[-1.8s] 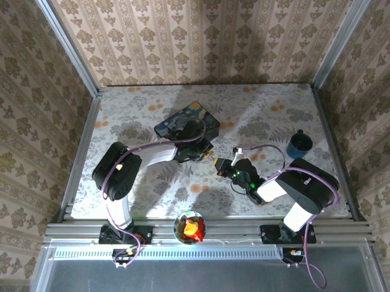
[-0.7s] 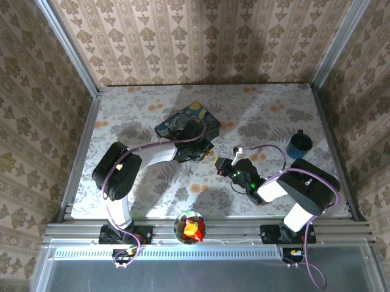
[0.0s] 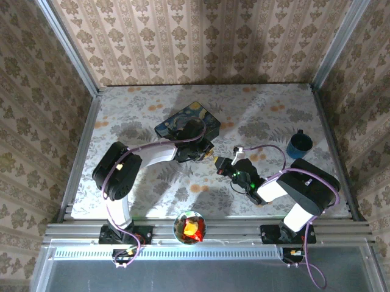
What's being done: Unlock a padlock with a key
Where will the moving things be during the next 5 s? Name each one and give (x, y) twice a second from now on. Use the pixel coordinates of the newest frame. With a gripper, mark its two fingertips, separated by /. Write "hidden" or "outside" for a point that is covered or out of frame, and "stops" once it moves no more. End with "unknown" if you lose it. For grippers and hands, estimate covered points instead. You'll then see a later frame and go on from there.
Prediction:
small silver key: (213, 157) (214, 157) (214, 156) (214, 157) (215, 157) (216, 157) (217, 158) (224, 155) (234, 151) (241, 148) (239, 147)
left gripper: (207, 156)/(213, 151) (207, 156)/(213, 151) (208, 155)/(213, 150) (208, 155)/(213, 150) (208, 155)/(213, 150) (208, 155)/(213, 150) (208, 155)/(213, 150) (208, 152)/(214, 146) (208, 149)/(215, 141) (210, 144)/(217, 135) (224, 137)/(225, 132)
right gripper: (214, 159)/(216, 156) (214, 159)/(216, 156) (215, 158)/(217, 156) (215, 159)/(216, 156) (215, 159)/(217, 157) (216, 159)/(218, 157) (217, 159)/(219, 157) (225, 157)/(227, 155) (235, 153)/(237, 151) (242, 150)/(244, 149) (241, 150)/(243, 148)

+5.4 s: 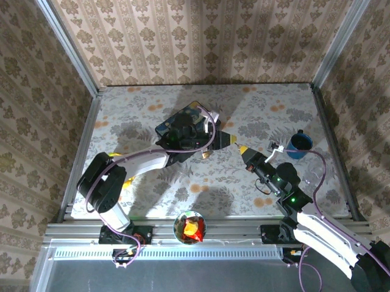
small silver key: (238, 145) (238, 145) (237, 145) (234, 144) (233, 143) (232, 143) (236, 145) (237, 148) (235, 152) (236, 153) (231, 154)
left gripper: (236, 141)/(236, 137) (239, 146)/(239, 142) (237, 142)/(237, 138) (234, 140)/(234, 136) (234, 141)/(234, 137) (234, 141)/(234, 137) (226, 137)/(227, 132) (216, 140)/(219, 135) (207, 151)/(213, 147) stops
right gripper: (239, 148)/(241, 146) (239, 147)/(241, 145) (238, 147)/(240, 145) (235, 148)/(237, 145) (232, 146)/(235, 144) (230, 144)/(233, 143) (234, 147)/(236, 145) (236, 152)/(238, 150) (235, 156)/(237, 153) (236, 156)/(238, 154) (231, 158)/(233, 155)

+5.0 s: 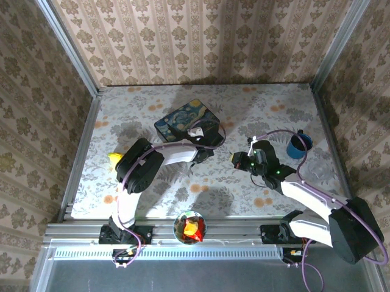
small silver key: (231, 154) (229, 158) (226, 159) (226, 160) (226, 160) (219, 167) (213, 166) (213, 163) (211, 160) stops
right gripper: (231, 158)/(233, 155) (229, 161)/(230, 158) (226, 162)/(228, 159) (226, 162)/(228, 160) (226, 162)/(227, 160) (219, 169)/(220, 167) (213, 169)/(215, 166) (213, 165)/(215, 163) (211, 162)/(212, 160) stops

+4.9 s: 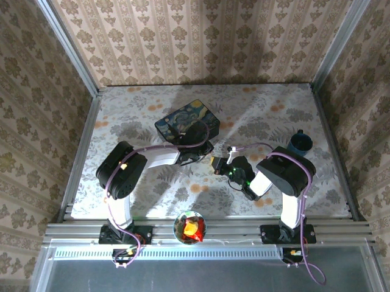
small brass padlock: (207, 153) (206, 152) (206, 150) (205, 148) (206, 147) (208, 146) (209, 146) (210, 146) (209, 146) (210, 146) (213, 148)
small silver key: (211, 157) (211, 156) (210, 153) (210, 150) (210, 149) (213, 147) (213, 147) (214, 147) (214, 147) (215, 147) (218, 149)
left gripper: (205, 155)/(210, 151) (204, 154)/(210, 150) (204, 152)/(209, 147) (204, 151)/(209, 146) (204, 150)/(210, 145) (207, 148)/(213, 143) (208, 148)/(213, 143) (208, 148)/(214, 143) (208, 148)/(214, 143) (209, 149)/(214, 144) (212, 151)/(217, 145)
right gripper: (211, 159)/(213, 157) (211, 158)/(212, 156) (210, 155)/(212, 153) (211, 152)/(212, 150) (211, 151)/(213, 148) (213, 149)/(214, 147) (213, 150)/(215, 147) (214, 150)/(215, 147) (214, 149)/(215, 147) (215, 149)/(216, 147) (218, 151)/(219, 149)

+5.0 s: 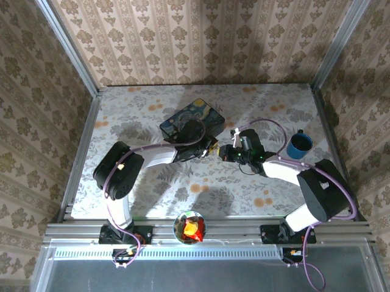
small brass padlock: (213, 148) (218, 153) (219, 153) (217, 152) (213, 152) hidden hidden hidden hidden hidden hidden
small silver key: (218, 149) (222, 155) (223, 153) (225, 148) hidden (225, 159) (225, 159) (225, 159) (225, 159) (226, 163) (226, 165)
left gripper: (211, 150)/(217, 145) (217, 156)/(222, 150) (217, 157)/(223, 150) (215, 162)/(225, 146) (213, 157)/(221, 146) (211, 153)/(219, 147) stops
right gripper: (218, 151)/(219, 148) (222, 157)/(224, 155) (223, 154)/(225, 152) (225, 151)/(227, 148) (230, 156)/(232, 153) (228, 160)/(229, 157) (225, 161)/(227, 159) (225, 161)/(226, 159) (225, 162)/(227, 159) (226, 165)/(227, 162) (227, 167)/(228, 165)

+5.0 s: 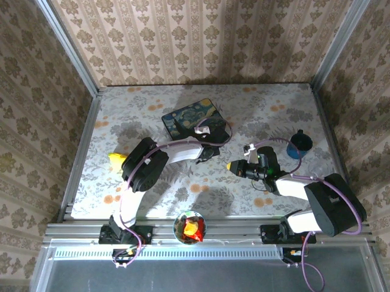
small silver key: (226, 165) (220, 167) (221, 163) (227, 160) (230, 160) (230, 160) (231, 161) (231, 162) (224, 164) (216, 167) (218, 163)
left gripper: (210, 153)/(216, 148) (210, 155)/(216, 150) (209, 155)/(215, 150) (207, 154)/(213, 150) (203, 155)/(210, 153) (202, 155)/(209, 152) (203, 154)/(209, 152) (203, 153)/(210, 151) (206, 156)/(212, 153) (209, 159)/(214, 156) (212, 158)/(218, 154)
right gripper: (227, 167)/(228, 165) (220, 169)/(221, 167) (221, 166)/(222, 163) (227, 163)/(229, 160) (229, 163)/(231, 161) (230, 163)/(231, 161) (230, 164)/(232, 161) (231, 165)/(232, 162) (224, 167)/(226, 165) (216, 170)/(218, 168) (217, 167)/(219, 164)

